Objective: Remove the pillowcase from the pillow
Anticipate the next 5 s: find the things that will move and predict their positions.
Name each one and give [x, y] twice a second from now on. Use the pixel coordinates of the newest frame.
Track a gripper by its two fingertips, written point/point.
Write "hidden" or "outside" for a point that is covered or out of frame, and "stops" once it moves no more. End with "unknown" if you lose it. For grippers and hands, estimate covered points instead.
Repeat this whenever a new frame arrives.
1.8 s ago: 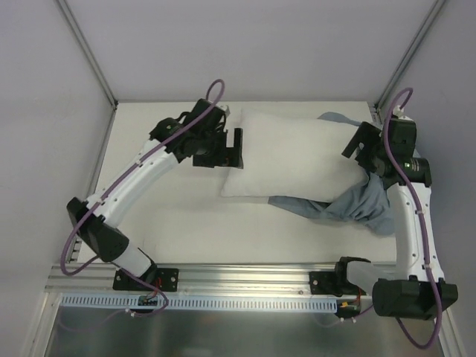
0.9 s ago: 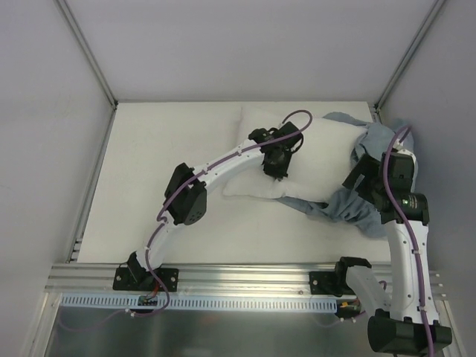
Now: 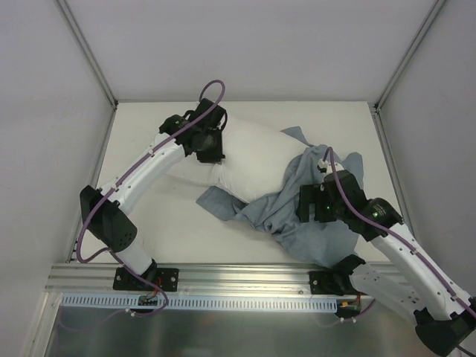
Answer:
white pillow: [237, 162] [214, 164] [202, 182] [207, 206] [208, 208] [212, 209] [246, 184] [259, 170] [260, 168] [252, 160] [230, 156]
blue-grey pillowcase: [300, 205] [279, 191] [272, 191] [280, 215] [281, 219] [284, 218] [317, 204] [332, 198] [329, 193] [317, 183] [296, 170]
robot's left gripper: [220, 161]/[220, 161] [193, 151]/[194, 151] [143, 144]/[143, 144] [137, 148]/[137, 148] [194, 167]/[220, 163] [214, 176]/[214, 176] [164, 153]/[165, 152] [200, 173]/[228, 174] [240, 190]/[263, 198] [241, 175]/[242, 175] [219, 167]/[220, 167]
robot's right gripper: [297, 213]/[323, 210] [315, 209]/[315, 209] [337, 148]/[337, 148] [325, 156]/[343, 158] [273, 161]/[299, 159] [291, 165]/[291, 165] [329, 141]/[329, 141] [313, 140]/[339, 147] [335, 179]/[364, 187] [315, 216]/[339, 226] [319, 205]/[319, 205]

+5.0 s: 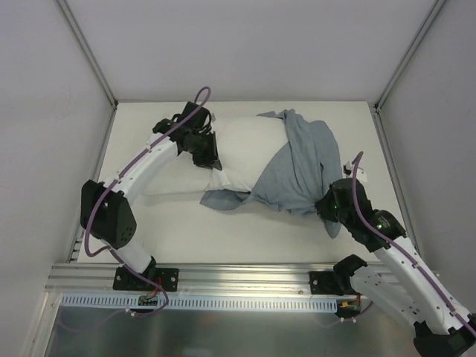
white pillow: [231, 156] [211, 162] [207, 164] [183, 172] [196, 177] [203, 178] [175, 166] [163, 159] [159, 164] [169, 165] [178, 169]
blue-grey pillowcase: [296, 170] [290, 168] [291, 170] [299, 201] [316, 199] [327, 195] [319, 191] [321, 175] [335, 150] [341, 143] [345, 144]
robot's left gripper: [219, 167]/[220, 167] [182, 158]/[183, 158] [169, 160]/[170, 159] [151, 159]/[152, 159] [168, 158]/[193, 152] [203, 177]/[205, 177] [152, 165]/[153, 164] [155, 161]/[156, 161] [155, 167]/[156, 166] [157, 167]/[181, 157] [182, 162]/[209, 158]
robot's right gripper: [319, 204]/[319, 204] [362, 176]/[362, 176] [375, 156]/[375, 156] [385, 174]/[387, 176] [303, 172]/[329, 175] [289, 203]/[313, 201] [296, 191]/[321, 191] [304, 191]/[304, 191] [349, 110]/[350, 110] [326, 127]/[348, 139] [318, 159]/[344, 167]

